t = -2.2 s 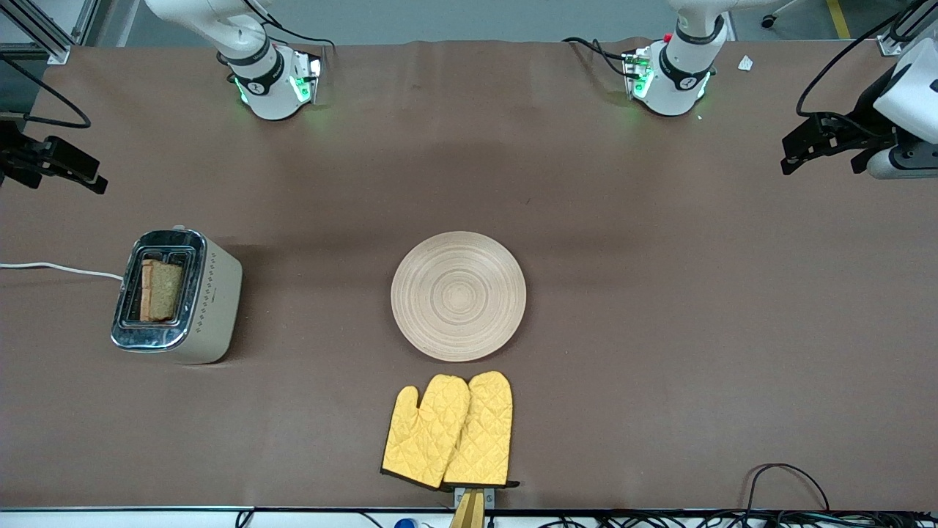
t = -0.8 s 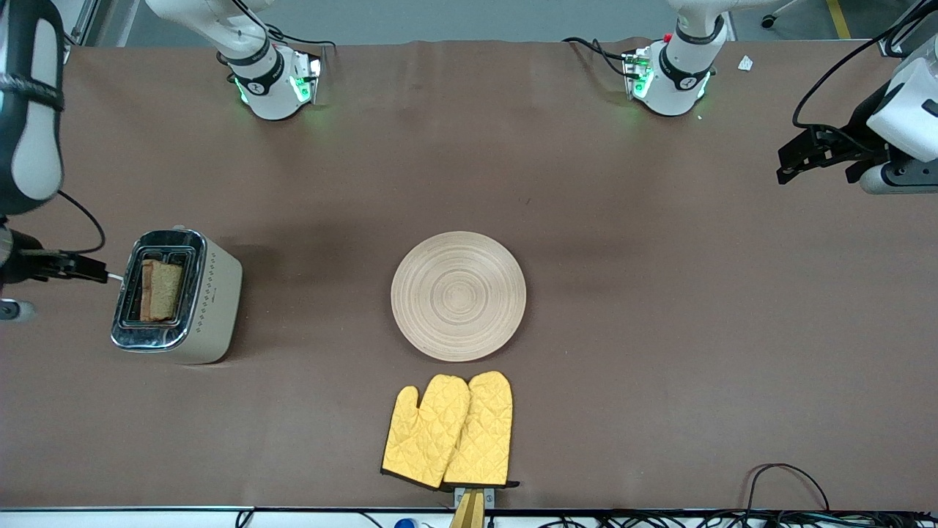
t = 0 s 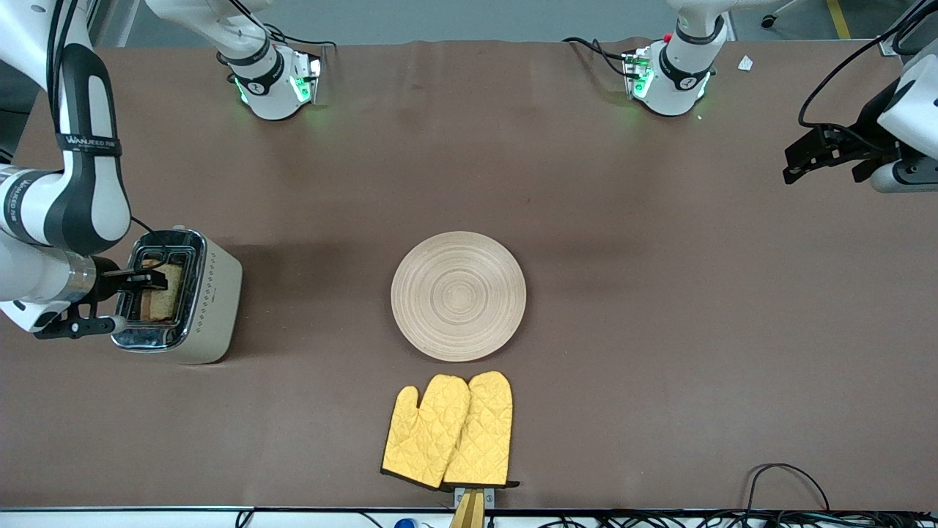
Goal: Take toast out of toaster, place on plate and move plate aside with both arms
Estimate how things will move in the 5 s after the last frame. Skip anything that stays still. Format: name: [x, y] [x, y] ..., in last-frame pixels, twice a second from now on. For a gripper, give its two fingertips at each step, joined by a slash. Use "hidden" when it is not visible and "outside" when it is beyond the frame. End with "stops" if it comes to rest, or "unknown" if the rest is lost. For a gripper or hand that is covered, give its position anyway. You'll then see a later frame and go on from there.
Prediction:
slice of toast: [160, 290] [156, 290] [148, 269] [200, 264] [309, 282] [387, 281] [415, 278] [426, 288] [432, 291] [436, 294] [440, 296]
round wooden plate: [459, 296] [459, 296] [459, 296] [459, 296] [459, 296] [458, 297] [451, 302] [446, 315] stops
robot's left gripper: [787, 178]/[852, 176] [793, 182]/[858, 180] [800, 184]/[865, 181] [774, 216]/[834, 216] [734, 255]/[781, 254] [680, 287]/[717, 285] [646, 291]/[677, 288] [639, 295]/[669, 291] [632, 297]/[659, 293] [568, 309]/[590, 310] [524, 313]/[532, 315]
robot's right gripper: [134, 287]/[163, 284] [148, 285]/[153, 285] [99, 252]/[104, 250] [173, 253]/[178, 252] [301, 275]/[306, 275] [382, 272]/[387, 273] [410, 272]/[416, 274] [416, 275]/[435, 286] [408, 281]/[444, 301] [289, 301]/[331, 320] [116, 275]/[169, 282]

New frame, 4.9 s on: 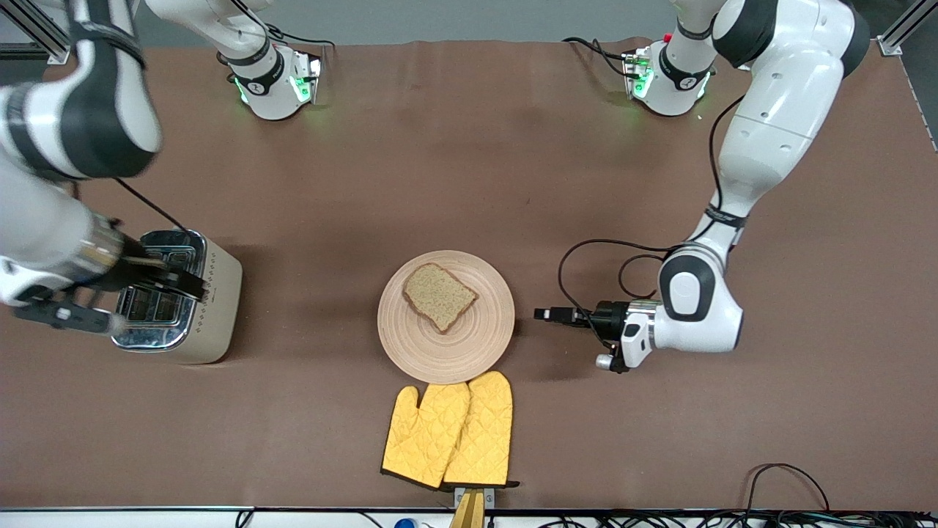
slice of toast: [440, 296] [440, 296] [436, 311] [432, 335] [492, 364] [602, 361] [663, 337] [666, 335] stops
round wooden plate: [446, 317] [446, 317] [447, 325] [452, 340] [519, 368] [629, 364] [689, 339] [691, 337] stops
robot's left gripper: [533, 313]/[544, 315] [512, 313]/[518, 316] [501, 315]/[505, 316] [508, 333]/[510, 333] [590, 353]/[591, 353] [691, 340]/[692, 340] [754, 317]/[754, 317] [751, 311]/[751, 311] [775, 322]/[780, 321] [783, 343]/[807, 342] [732, 332]/[777, 331]
robot's right gripper: [151, 287]/[202, 297] [38, 219]/[96, 225] [36, 191]/[96, 194] [19, 182]/[83, 185] [26, 182]/[90, 185] [22, 181]/[87, 184] [17, 172]/[83, 175] stops

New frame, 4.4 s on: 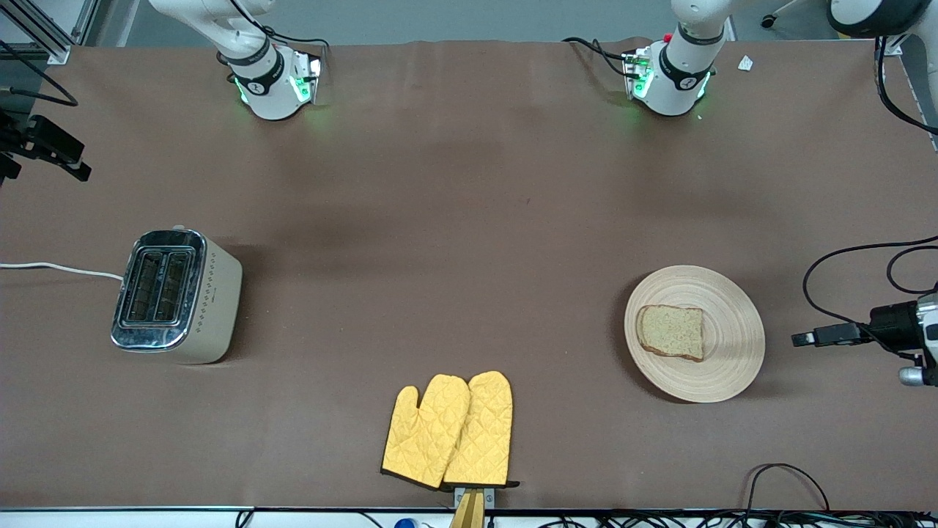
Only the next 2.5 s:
robot's left gripper: [794, 341]/[814, 340] [741, 339]/[782, 338] [705, 293]/[759, 293] [718, 239]/[781, 240] [757, 169]/[821, 170] [770, 154]/[834, 153]

